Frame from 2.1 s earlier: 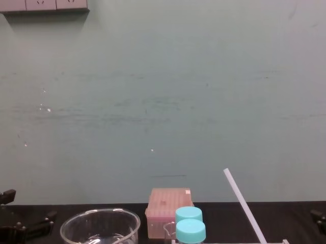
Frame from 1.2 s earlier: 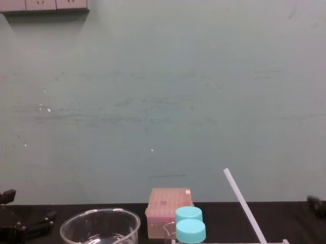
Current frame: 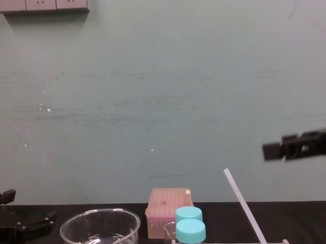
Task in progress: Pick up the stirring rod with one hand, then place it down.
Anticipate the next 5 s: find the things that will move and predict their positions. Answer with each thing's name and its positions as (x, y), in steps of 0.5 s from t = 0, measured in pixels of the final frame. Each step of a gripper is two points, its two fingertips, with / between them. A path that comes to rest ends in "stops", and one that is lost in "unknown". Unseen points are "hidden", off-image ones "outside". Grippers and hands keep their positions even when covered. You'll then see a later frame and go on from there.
white stirring rod: (260, 235) (260, 235) (260, 235) (260, 235) (260, 235) (260, 235) (260, 235) (261, 235) (262, 217) (265, 161) (266, 122)
right black gripper: (265, 152)/(284, 143) (238, 212)/(262, 195) (232, 211)/(256, 194) (225, 210)/(251, 193) (222, 208)/(248, 191) (223, 207)/(246, 192) (229, 203)/(240, 195) (235, 200)/(241, 197) (239, 178)/(245, 176) (251, 115)/(256, 115) (256, 81)/(261, 81)

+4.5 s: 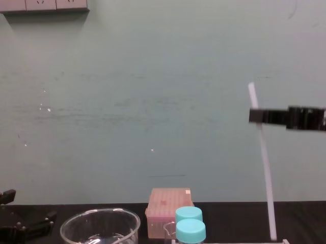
white stirring rod: (265, 161) (266, 122) (264, 99) (261, 102) (261, 102) (261, 102) (261, 102) (261, 102) (261, 101) (261, 97) (261, 93)
right black gripper: (251, 115)/(256, 115) (256, 81)/(261, 81) (257, 61)/(262, 62) (253, 63)/(258, 64) (253, 63)/(258, 64) (253, 63)/(258, 64) (253, 63)/(258, 64) (253, 63)/(258, 64) (253, 62)/(258, 63) (254, 59)/(259, 59) (255, 55)/(260, 56)

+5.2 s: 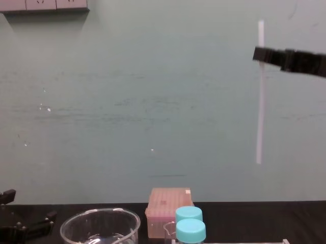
white stirring rod: (261, 92) (284, 104) (289, 151) (280, 177) (277, 193) (276, 210) (274, 225) (273, 234) (281, 236) (270, 236) (260, 236)
right black gripper: (255, 53)/(260, 54) (275, 55)/(280, 55) (278, 98)/(283, 97) (269, 125)/(274, 123) (265, 143)/(271, 141) (263, 163)/(269, 160) (262, 179)/(268, 176) (260, 190)/(266, 186) (261, 196)/(267, 192) (257, 198)/(265, 190) (252, 201)/(265, 186)

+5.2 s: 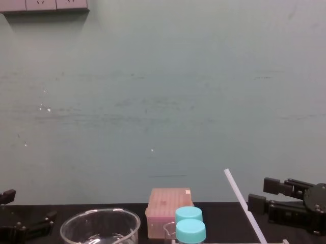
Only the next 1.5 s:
right black gripper: (251, 203)/(266, 185) (244, 129)/(263, 120) (264, 86)/(302, 83) (285, 133)/(322, 126)

